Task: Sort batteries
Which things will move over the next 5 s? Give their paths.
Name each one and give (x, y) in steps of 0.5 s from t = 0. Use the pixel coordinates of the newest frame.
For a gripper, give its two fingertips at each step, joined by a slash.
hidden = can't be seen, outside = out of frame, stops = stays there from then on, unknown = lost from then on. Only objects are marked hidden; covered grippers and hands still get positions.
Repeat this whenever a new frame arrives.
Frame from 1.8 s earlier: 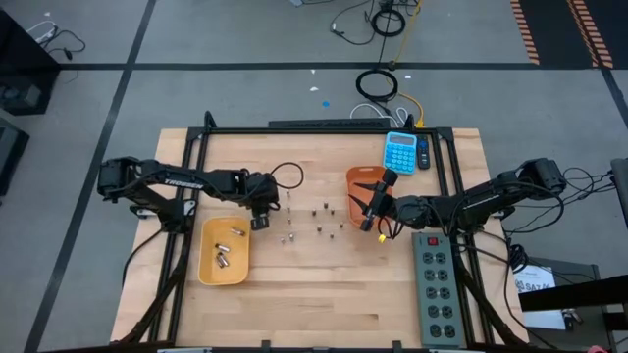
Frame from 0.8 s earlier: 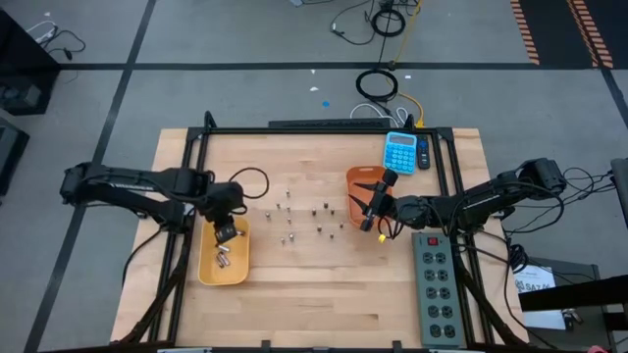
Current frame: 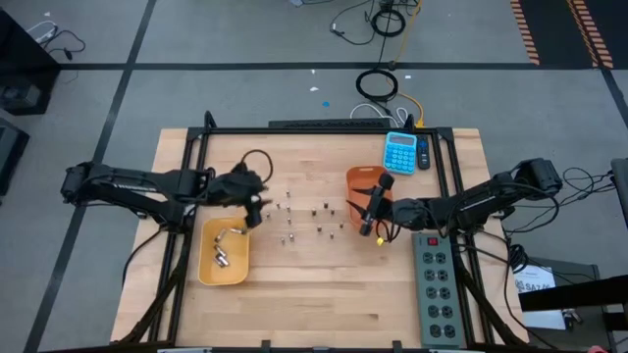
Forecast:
robot's left gripper: (269, 189)/(273, 200) (280, 181)/(284, 193) (279, 168)/(284, 180) (280, 146)/(286, 157) (286, 140)/(292, 150) stops
robot's right gripper: (347, 200)/(351, 190) (330, 215)/(332, 204) (317, 198)/(317, 186) (325, 203)/(324, 191) (317, 200)/(317, 188) (318, 197)/(319, 186) (321, 202)/(320, 190) (316, 211)/(313, 200) (315, 213)/(312, 202) (313, 217)/(310, 207) (312, 210)/(311, 208)

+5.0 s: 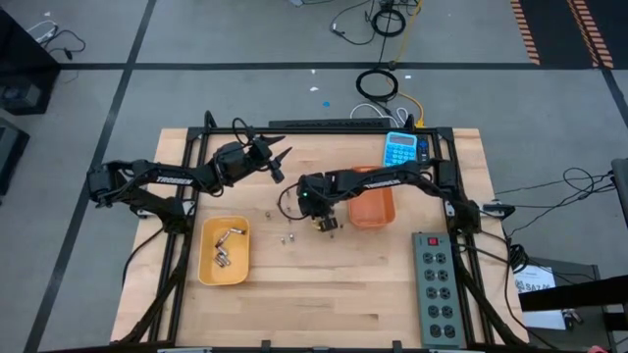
robot's right gripper: (312, 210)/(311, 208) (342, 189)/(343, 187) (359, 201)/(361, 195) (329, 191)/(330, 183) (327, 207)/(325, 194) (323, 210)/(324, 196) (322, 210)/(324, 199) (323, 206)/(323, 203) (319, 191)/(319, 189) (345, 184)/(346, 182) (356, 195)/(357, 193)

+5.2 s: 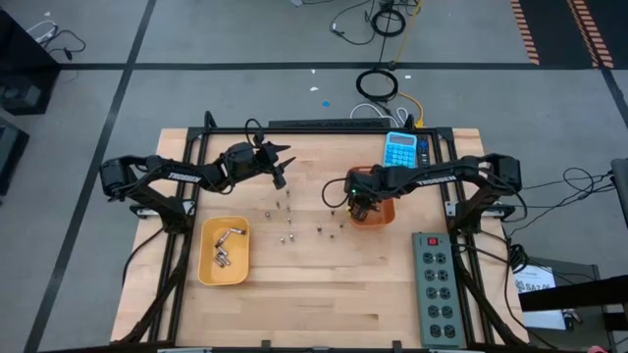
dark battery: (373, 208) (374, 215) (373, 222) stops
dark battery: (333, 212) (333, 212) hidden hidden hidden hidden hidden hidden (378, 203) hidden hidden
robot's left gripper: (291, 147)/(296, 158) (291, 147)/(296, 158) (291, 147)/(296, 158) (293, 149)/(297, 160) (293, 149)/(297, 160) (293, 149)/(297, 160) (292, 149)/(297, 160) (293, 148)/(298, 158) (302, 169)/(302, 181) stops
robot's right gripper: (357, 198)/(360, 192) (350, 193)/(354, 187) (325, 208)/(326, 201) (330, 213)/(331, 204) (333, 214)/(333, 205) (331, 209)/(331, 208) (348, 181)/(348, 180) (364, 199)/(366, 194) (331, 195)/(333, 188) (318, 227)/(319, 217) (316, 234)/(316, 220)

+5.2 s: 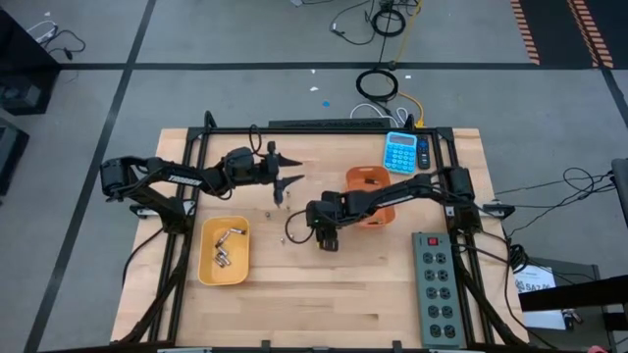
robot's right gripper: (319, 231)/(320, 221) (318, 224)/(318, 224) (312, 228)/(313, 219) (308, 227)/(308, 217) (308, 229)/(308, 223) (321, 209)/(321, 207) (363, 199)/(364, 196) (339, 203)/(343, 194) (332, 228)/(332, 217) (340, 230)/(338, 219) (349, 229)/(347, 219)

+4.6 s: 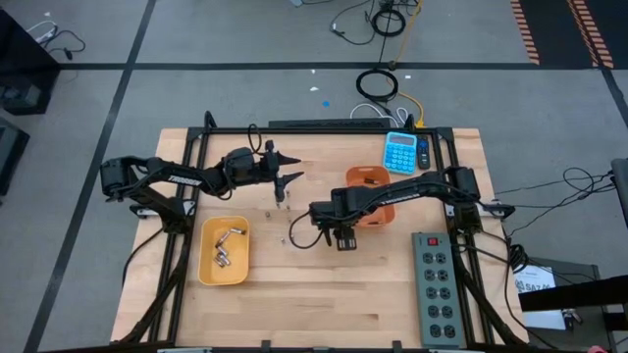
robot's left gripper: (301, 161)/(304, 173) (301, 161)/(304, 173) (301, 161)/(304, 173) (301, 161)/(304, 173) (301, 161)/(304, 173) (301, 161)/(304, 173) (301, 167)/(303, 178) (287, 180)/(290, 190) (287, 183)/(289, 193) (295, 179)/(297, 190) (299, 182)/(300, 193)
robot's right gripper: (340, 230)/(339, 219) (347, 229)/(346, 219) (340, 228)/(339, 218) (342, 230)/(341, 221) (342, 222)/(342, 221) (366, 200)/(366, 199) (366, 200)/(367, 196) (356, 184)/(359, 175) (350, 181)/(354, 172) (344, 185)/(348, 176) (344, 188)/(347, 179)

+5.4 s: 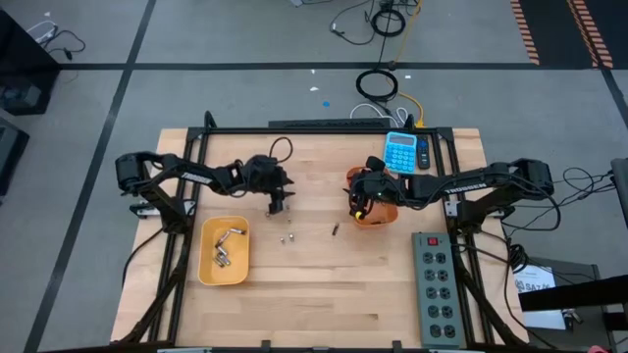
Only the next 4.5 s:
robot's left gripper: (294, 183)/(295, 194) (292, 187)/(293, 197) (290, 189)/(292, 197) (294, 185)/(295, 187) (256, 214)/(257, 216) (237, 228)/(240, 234) (270, 212)/(271, 222) (268, 199)/(271, 210) (269, 210)/(269, 223) (268, 212)/(269, 223)
robot's right gripper: (343, 188)/(347, 179) (343, 188)/(347, 179) (343, 188)/(347, 179) (338, 188)/(341, 179) (334, 188)/(338, 179) (334, 193)/(337, 184) (335, 197)/(339, 188) (335, 204)/(338, 195) stops

